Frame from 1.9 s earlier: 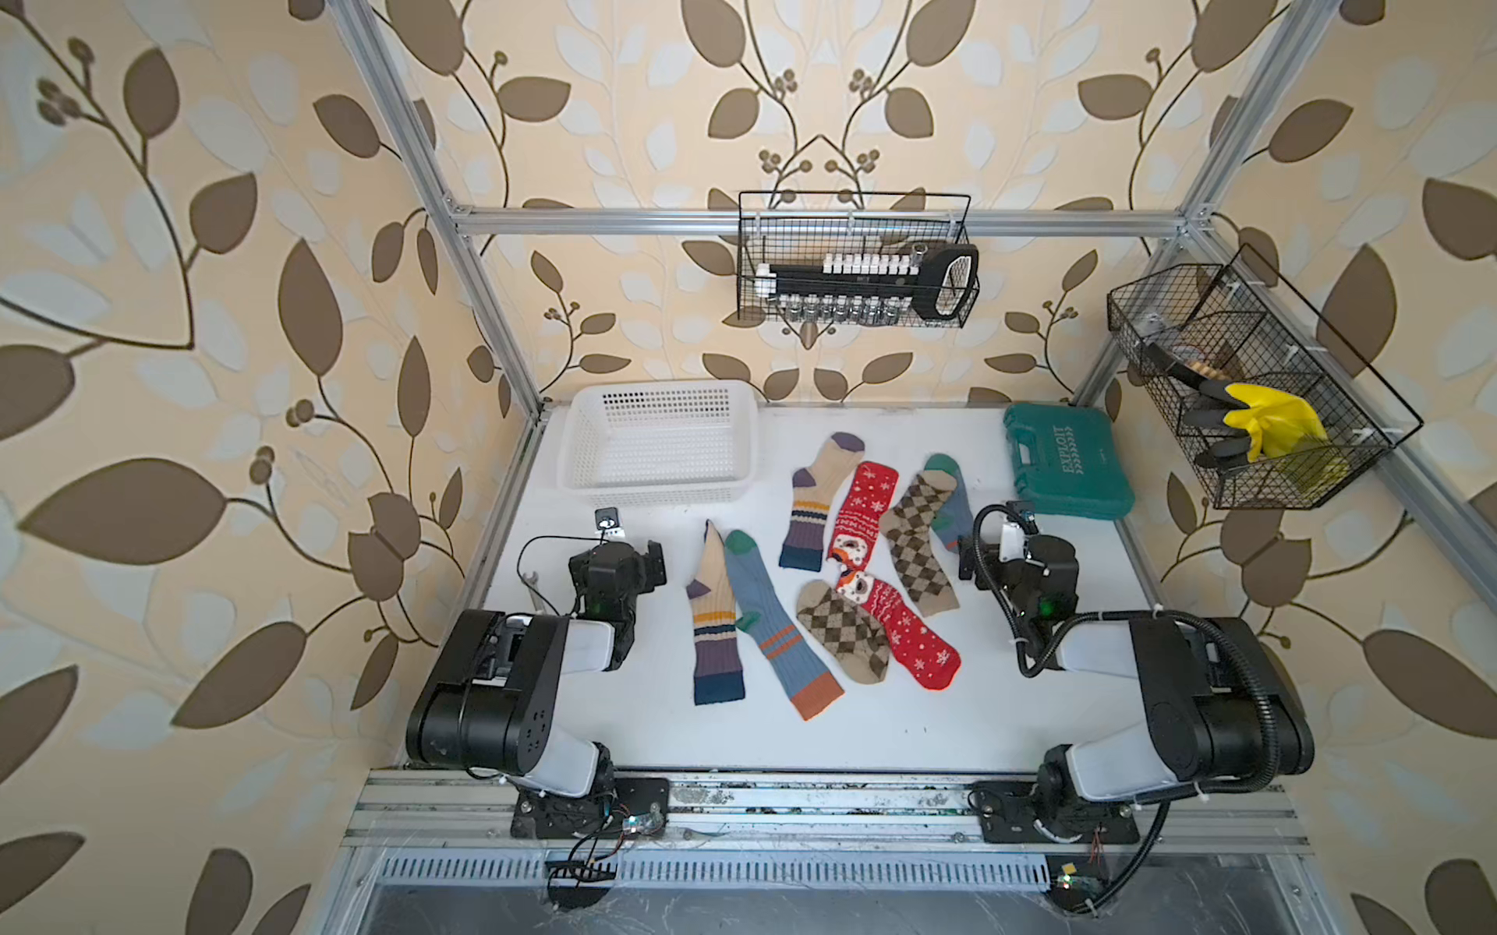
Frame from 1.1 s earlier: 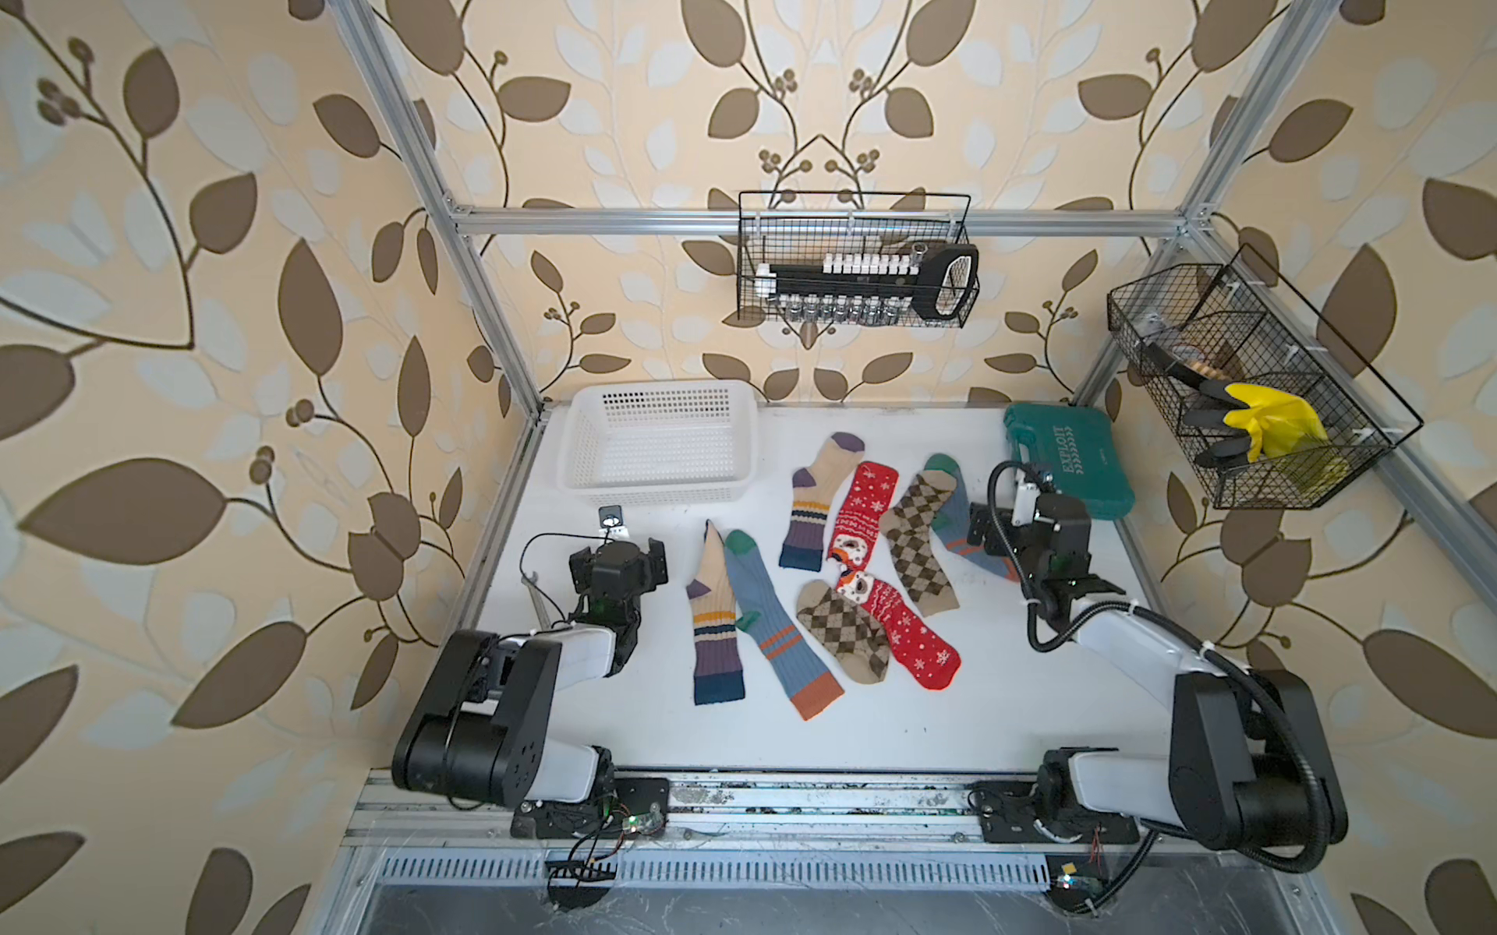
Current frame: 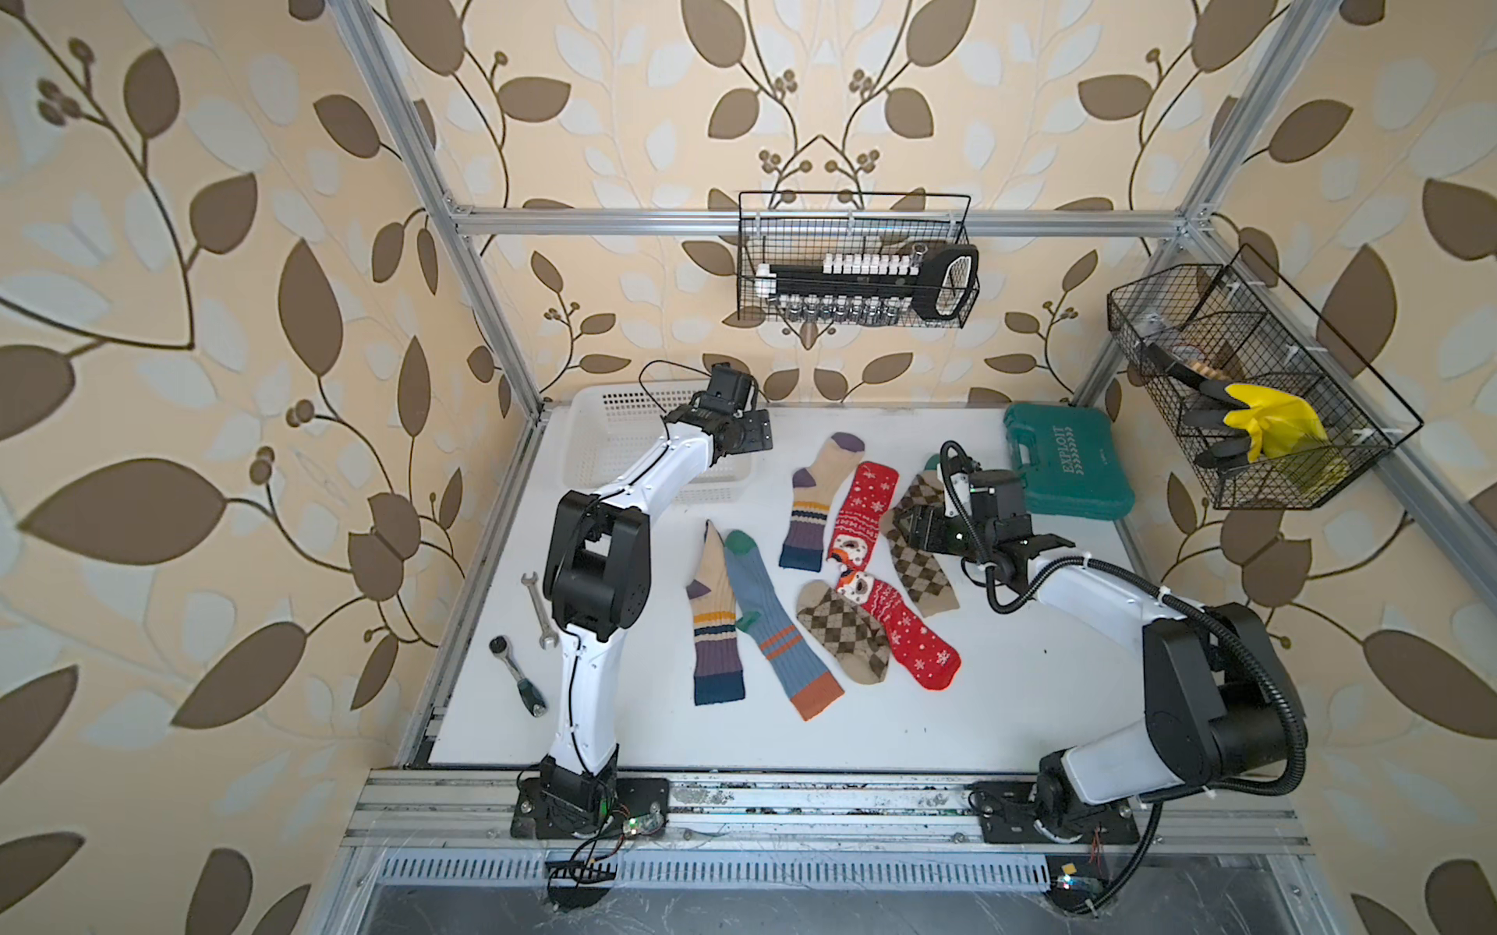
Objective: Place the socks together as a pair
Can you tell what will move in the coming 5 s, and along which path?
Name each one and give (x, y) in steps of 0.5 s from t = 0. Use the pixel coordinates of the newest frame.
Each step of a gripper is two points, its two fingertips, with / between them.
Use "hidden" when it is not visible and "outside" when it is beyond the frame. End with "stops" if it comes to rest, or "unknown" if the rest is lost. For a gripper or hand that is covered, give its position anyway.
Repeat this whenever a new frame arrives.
white plastic basket: (664, 439) (696, 439) (748, 442) (763, 442) (766, 442) (765, 442) (780, 438) (808, 432) (819, 430) stops
brown argyle sock: (917, 542) (917, 542) (919, 547) (923, 550) (924, 552) (924, 552) (929, 554) (940, 566) (946, 570) stops
beige and purple striped sock: (816, 500) (816, 500) (835, 507) (838, 511) (840, 512) (840, 512) (843, 513) (849, 521) stops
blue sock with orange cuff: (968, 526) (968, 526) (968, 526) (970, 528) (971, 528) (971, 528) (978, 532) (991, 541) stops
left gripper: (758, 425)/(758, 446) (808, 430)/(806, 451) (872, 437)/(868, 460) (853, 465)/(850, 497) (854, 535)/(848, 569) (854, 556)/(843, 588) (845, 551)/(832, 580) (826, 546)/(808, 583) (804, 557)/(789, 594) (779, 578)/(775, 611) (745, 573)/(747, 604)
right gripper: (919, 517)/(922, 549) (924, 514)/(926, 546) (926, 510)/(929, 542) (916, 497)/(918, 528) (884, 464)/(885, 492) (866, 447)/(866, 475) (881, 444)/(880, 472) (910, 442)/(908, 470) (907, 480)/(906, 509) (882, 543)/(884, 575) (889, 565)/(891, 597)

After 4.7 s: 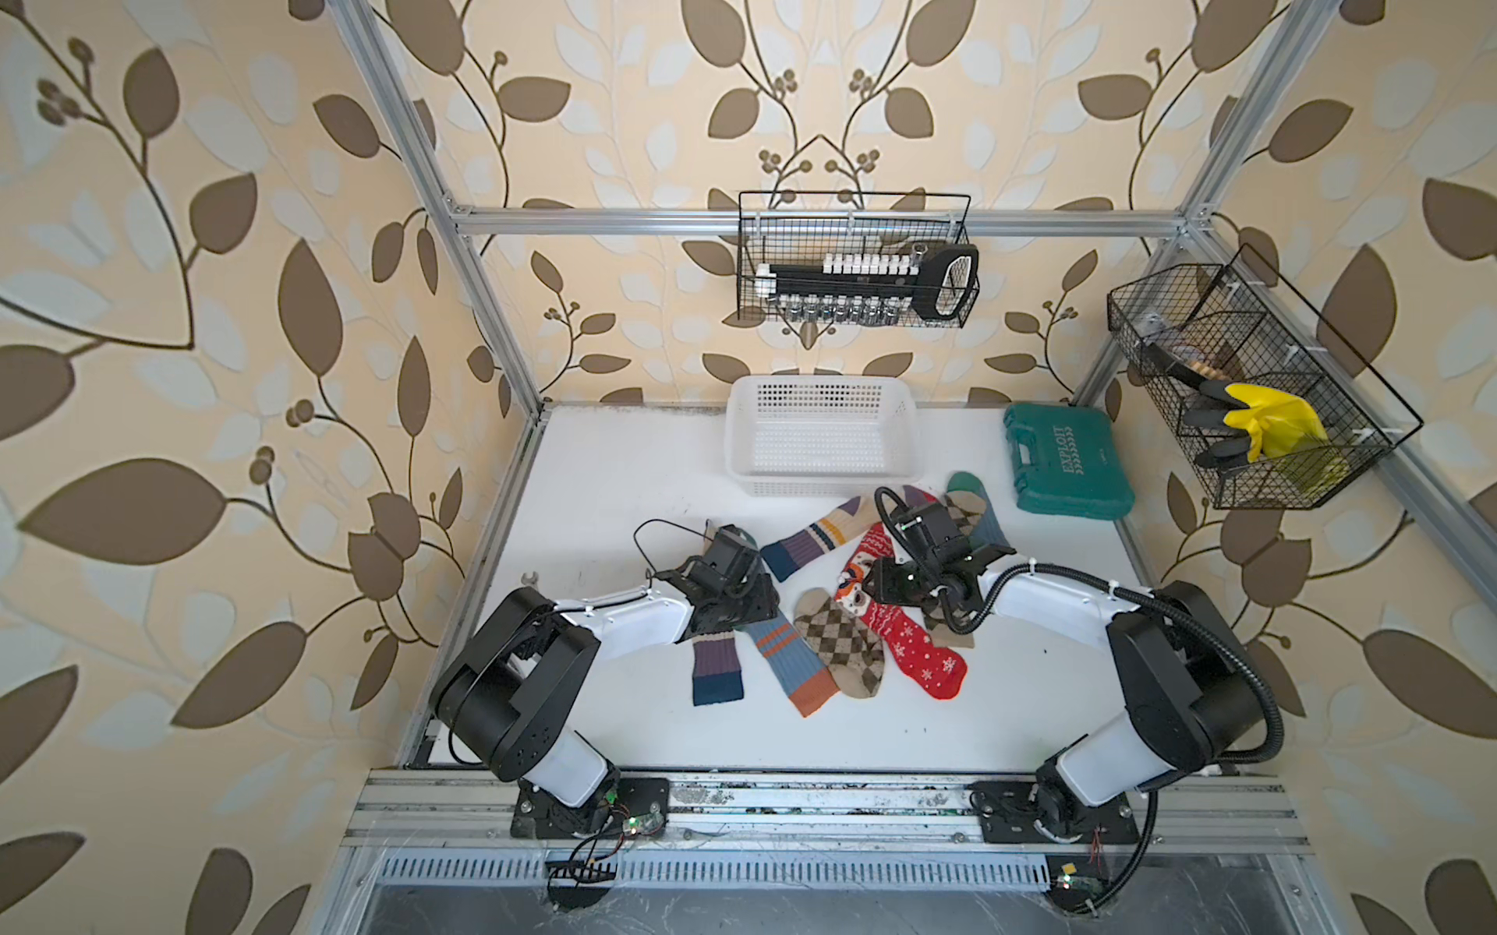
brown argyle sock: (840, 643) (840, 643) (840, 643) (840, 643) (840, 643) (840, 643) (846, 649) (867, 658) (900, 639) (881, 611) (835, 594)
beige and purple striped sock: (713, 617) (687, 610) (660, 603) (660, 603) (652, 601) (622, 594) stops
blue sock with orange cuff: (770, 626) (742, 608) (713, 589) (713, 589) (704, 588) (667, 584) stops
red Christmas sock: (896, 598) (897, 598) (898, 598) (901, 598) (929, 606) stops
left gripper: (770, 587)/(770, 617) (729, 565)/(732, 595) (688, 542)/(695, 573) (758, 556)/(763, 594) (751, 565)/(757, 598) (770, 563)/(770, 598) (820, 586)/(814, 620) (868, 592)/(859, 627) (945, 581)/(932, 626) (869, 561)/(858, 603) (828, 544)/(817, 583)
right gripper: (872, 568)/(875, 601) (901, 563)/(902, 595) (929, 559)/(929, 589) (851, 563)/(854, 591) (905, 561)/(902, 586) (894, 561)/(901, 594) (908, 572)/(913, 608) (942, 568)/(947, 605) (985, 559)/(986, 597) stops

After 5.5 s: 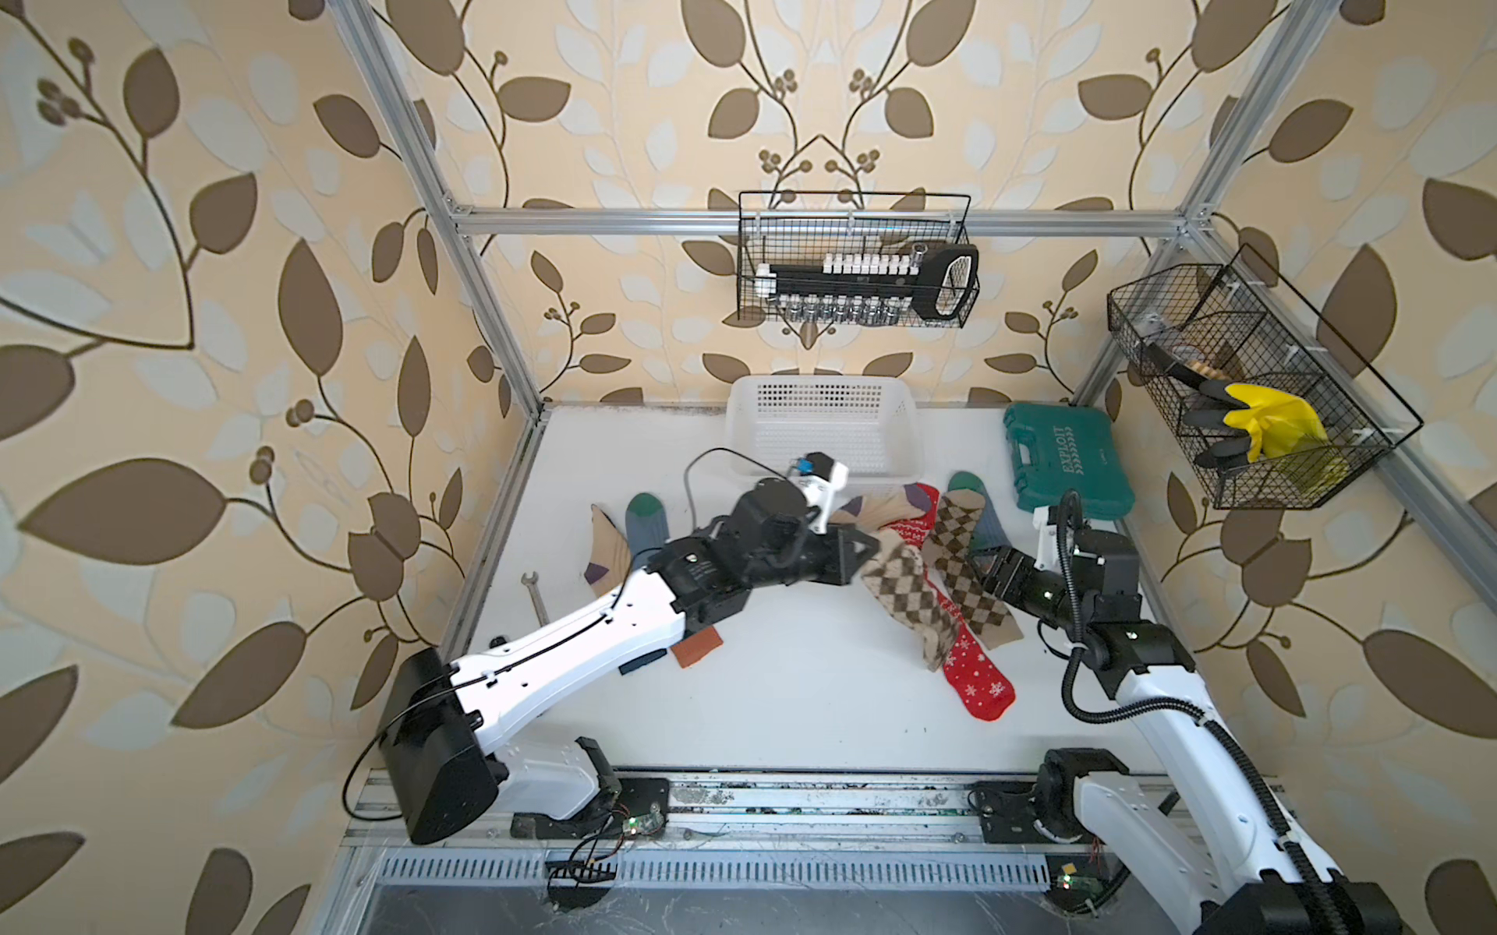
brown argyle sock: (903, 594) (825, 617) (809, 617) (808, 611) stops
left gripper: (875, 542)/(854, 575) (764, 577)/(766, 608) (738, 581)/(742, 610) (733, 576)/(734, 604) (728, 571)/(727, 597) (730, 566)/(729, 592) (740, 568)/(738, 605) (752, 572)/(748, 613) stops
right gripper: (987, 556)/(987, 591) (954, 566)/(956, 605) (932, 571)/(935, 608) (914, 575)/(917, 609) (895, 579)/(899, 610) (893, 573)/(900, 606) (973, 545)/(971, 576) (982, 547)/(979, 577) (980, 545)/(978, 576) (976, 537)/(974, 569) (973, 532)/(971, 564)

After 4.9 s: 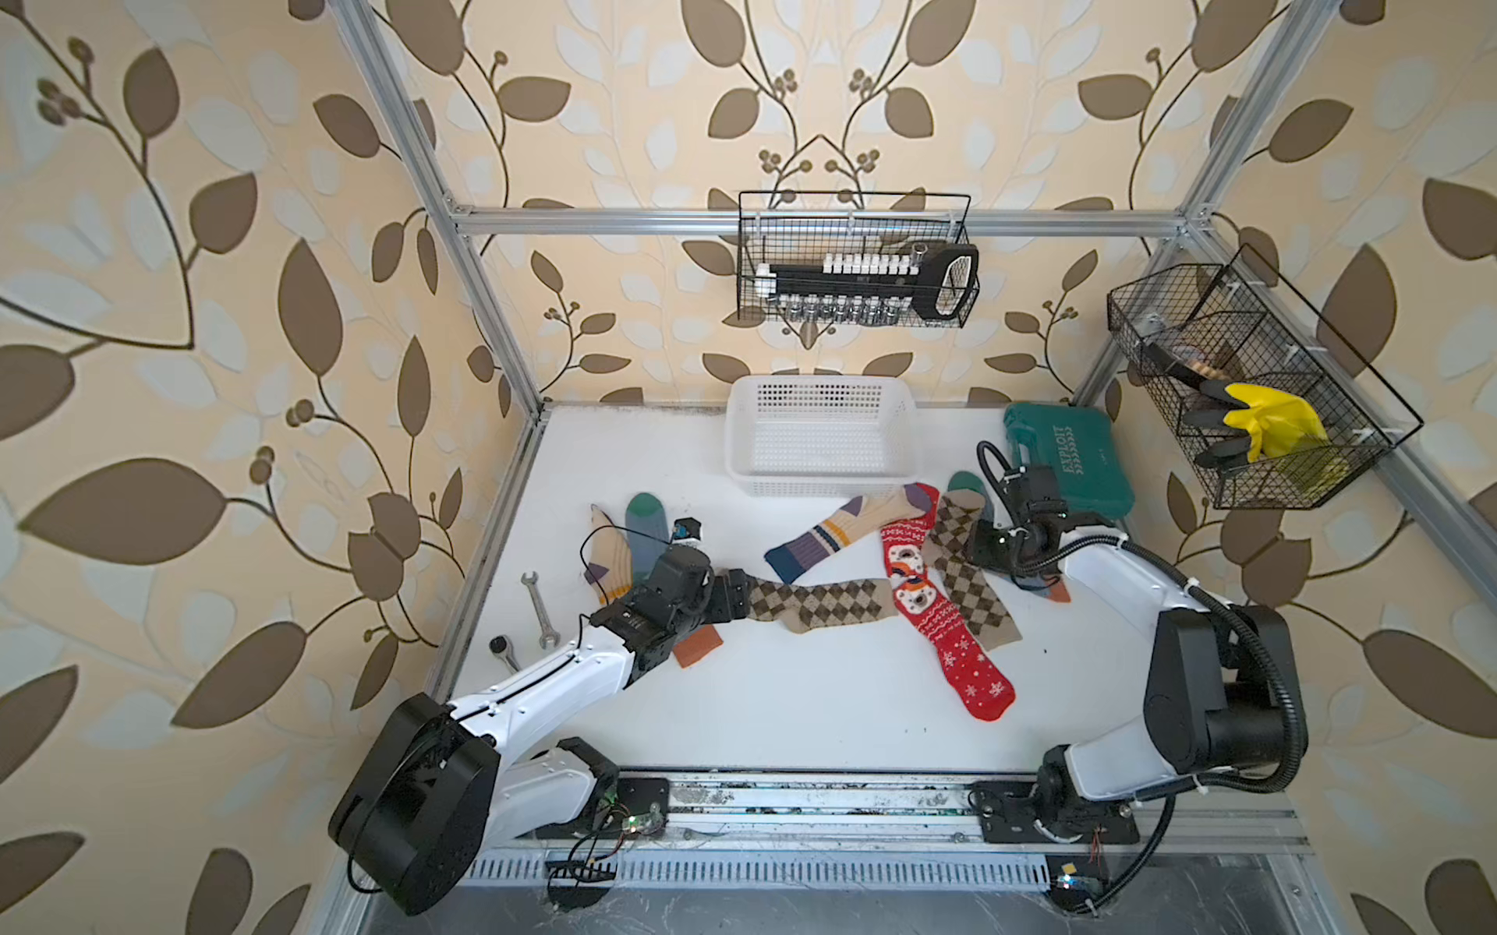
brown argyle sock: (968, 570) (968, 570) (968, 570) (973, 560) (908, 584) (847, 630) (841, 656) (849, 663) stops
left gripper: (744, 575)/(741, 617) (744, 575)/(741, 617) (748, 575)/(746, 617) (748, 575)/(746, 617) (744, 578)/(743, 619) (740, 583)/(740, 622) (741, 592)/(743, 630) (798, 590)/(792, 629) (827, 591)/(814, 625) stops
right gripper: (973, 531)/(971, 563) (973, 540)/(971, 570) (971, 545)/(968, 573) (973, 526)/(975, 560) (906, 544)/(918, 580) (833, 595)/(854, 629) (823, 621)/(844, 652) (866, 608)/(878, 638) (916, 571)/(920, 607) stops

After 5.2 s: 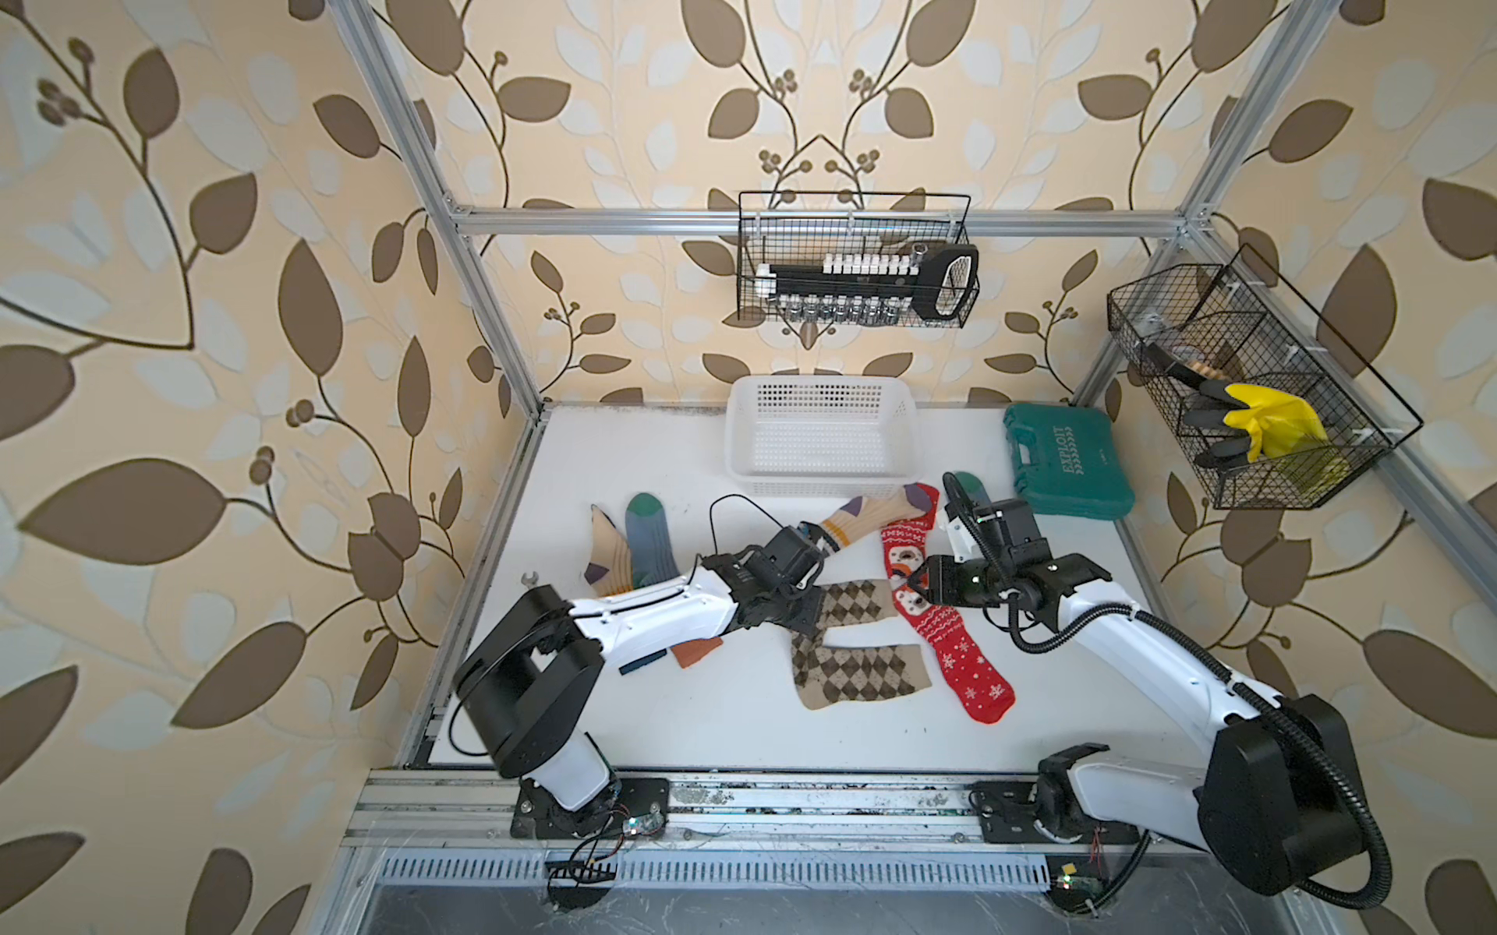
beige and purple striped sock: (622, 594) (622, 594) (622, 594) (618, 591) (610, 587) (608, 587) (608, 587) (607, 587) (596, 583) stops
blue sock with orange cuff: (667, 584) (667, 584) (667, 584) (661, 583) (653, 580) (656, 579) (664, 578) (664, 575) (646, 568) stops
left gripper: (821, 598)/(812, 633) (766, 617)/(764, 653) (716, 621)/(719, 657) (679, 586)/(685, 615) (654, 574)/(660, 602) (666, 570)/(672, 598) (698, 575)/(704, 604) (718, 576)/(723, 607) (707, 574)/(712, 604) (722, 574)/(725, 604) (734, 578)/(735, 607)
right gripper: (919, 566)/(924, 603) (904, 583)/(910, 617) (896, 593)/(902, 625) (914, 581)/(915, 612) (934, 578)/(929, 604) (945, 577)/(938, 602) (908, 583)/(907, 611) (891, 588)/(895, 619) stops

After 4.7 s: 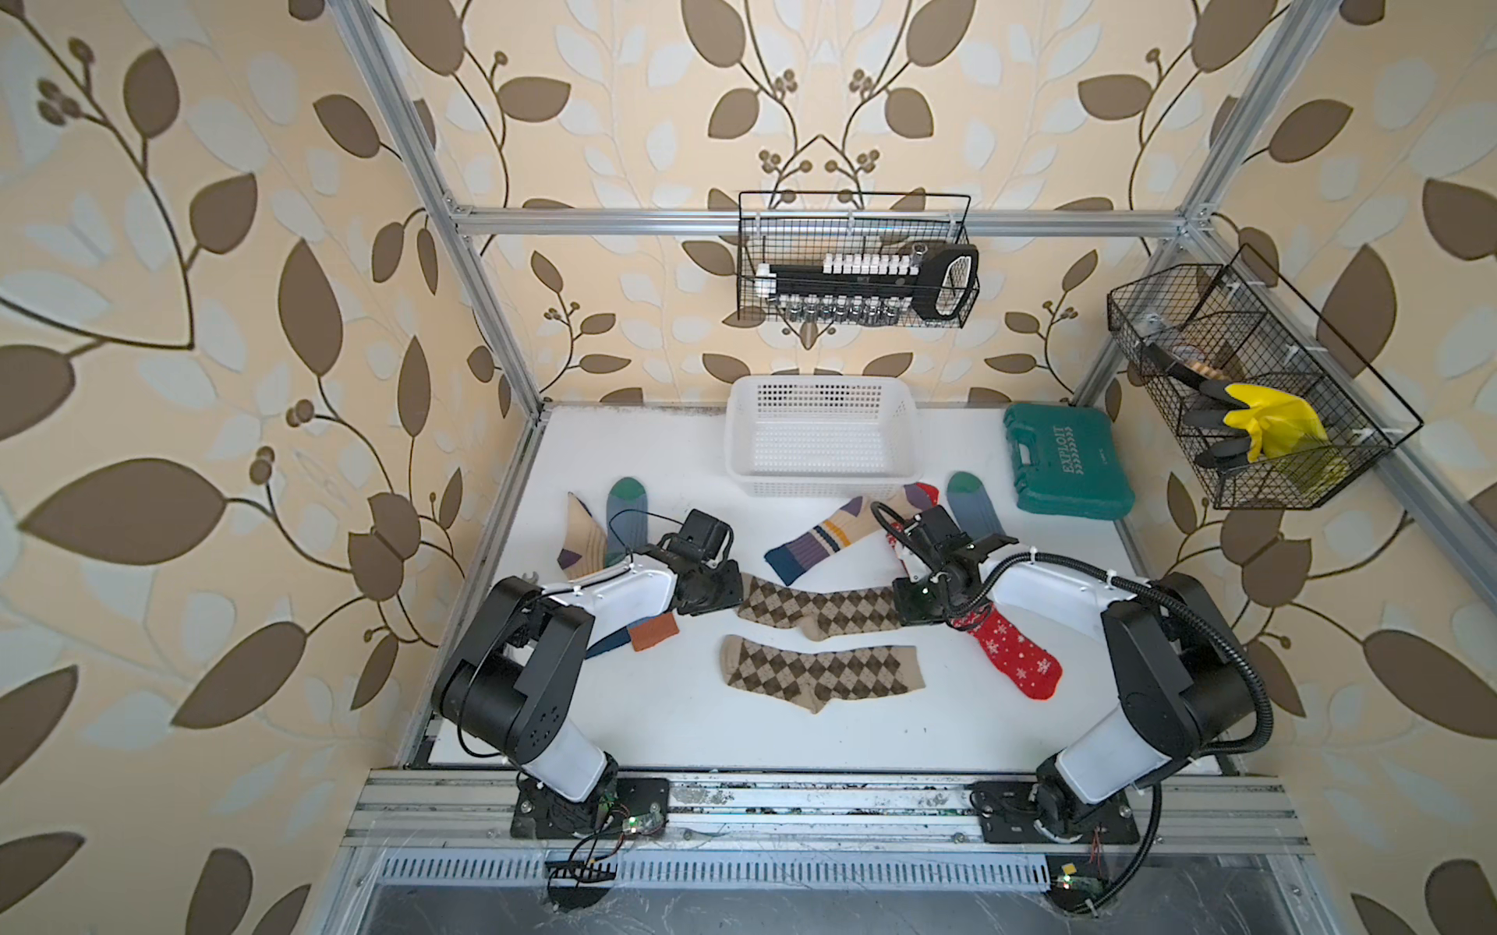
brown argyle sock: (821, 673) (821, 673) (821, 673) (821, 673) (817, 676) (818, 676) (830, 612) (822, 592) (818, 598) stops
left gripper: (737, 575)/(739, 605) (732, 580)/(733, 609) (734, 596)/(734, 628) (741, 636)/(741, 670) (742, 657)/(742, 688) (746, 651)/(744, 681) (761, 587)/(757, 630) (754, 549)/(751, 589) (751, 563)/(748, 598) (748, 578)/(746, 608) (746, 582)/(744, 612)
right gripper: (898, 591)/(901, 624) (893, 585)/(897, 618) (897, 592)/(902, 627) (907, 625)/(912, 662) (900, 648)/(905, 686) (902, 648)/(907, 687) (912, 582)/(919, 628) (906, 566)/(911, 602) (898, 568)/(902, 601) stops

